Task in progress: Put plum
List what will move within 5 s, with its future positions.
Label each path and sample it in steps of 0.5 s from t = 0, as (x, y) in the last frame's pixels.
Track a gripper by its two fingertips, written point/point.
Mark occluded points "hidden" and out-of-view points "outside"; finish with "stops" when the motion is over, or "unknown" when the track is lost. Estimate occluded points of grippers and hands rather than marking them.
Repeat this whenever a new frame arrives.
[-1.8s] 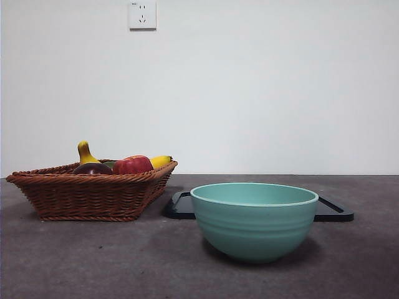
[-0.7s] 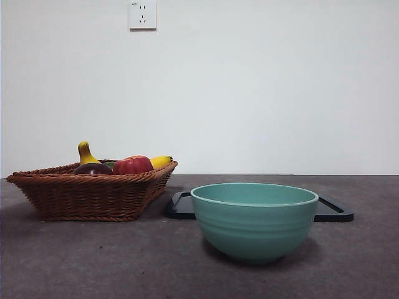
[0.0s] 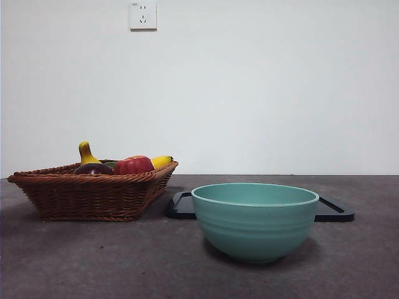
dark purple plum: (92, 182) (92, 182) (92, 182) (92, 182) (101, 151) (150, 112) (240, 141) (240, 209) (249, 212) stops
left gripper: outside (4, 57)/(50, 27) (42, 103)/(88, 86) (70, 166)/(113, 162) (83, 155)/(123, 153) (132, 117)/(173, 113) (220, 148)/(269, 144) (224, 212)/(271, 213) (193, 124)/(241, 112) (90, 50)/(129, 5) (42, 63)/(75, 1)

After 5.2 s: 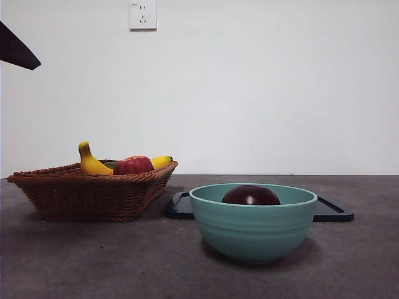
dark purple plum: (251, 213) (251, 213) (251, 213) (251, 212) (249, 145) (250, 160) (246, 183) stops
teal bowl: (253, 222) (253, 222) (253, 222) (254, 222) (249, 151) (251, 165) (247, 189) stops
left gripper: (39, 66)/(72, 0) (39, 66)/(72, 0) (39, 66)/(72, 0) (39, 66)/(72, 0) (39, 66)/(72, 0) (37, 67)/(69, 0) (32, 70)/(59, 1) (32, 70)/(59, 0) (33, 69)/(60, 0) stops
right gripper: outside (324, 73)/(362, 110) (277, 189)/(308, 193) (283, 208)/(296, 207) (280, 141)/(288, 142) (278, 157)/(284, 158) (274, 162)/(284, 164) (279, 91)/(301, 97) outside outside outside

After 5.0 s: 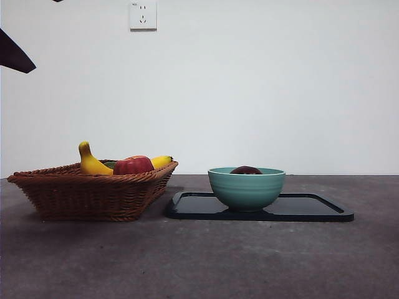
dark purple plum: (246, 183) (246, 183) (246, 183) (246, 183) (241, 180) (241, 179) (211, 37) (104, 6) (97, 111) (96, 170) (97, 182)
left gripper: (33, 69)/(60, 0) (81, 53)/(114, 1) (185, 84)/(222, 58) (220, 148)/(257, 138) (228, 179)/(263, 174) (229, 182)/(260, 180) (203, 39)/(236, 29) outside (84, 140)/(116, 138) (85, 169)/(117, 168) (81, 135)/(115, 128)

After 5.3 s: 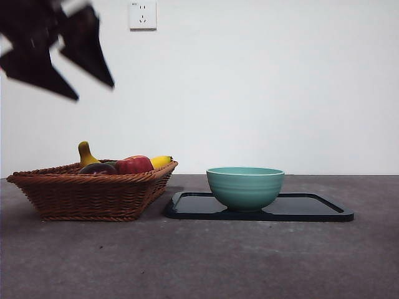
teal bowl: (245, 189) (245, 189) (245, 189) (245, 189) (245, 189) (245, 179) (252, 118) (292, 15) (280, 110) (254, 216) (254, 226)
left gripper: (77, 99)/(113, 87) (33, 38)/(63, 13) (6, 22)/(34, 0) stops
right gripper: outside outside (314, 6)/(349, 29) (291, 67)/(323, 82) (271, 142)/(294, 148) (268, 172)/(280, 175) (274, 128)/(280, 129) outside (316, 93)/(331, 96) (288, 198)/(302, 198) (280, 186)/(309, 189)

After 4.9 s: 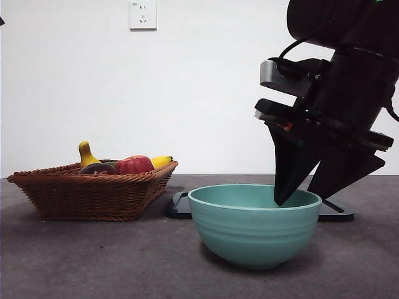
right gripper: (278, 204)/(307, 204) (291, 60)/(318, 78) outside outside outside outside outside outside outside outside outside

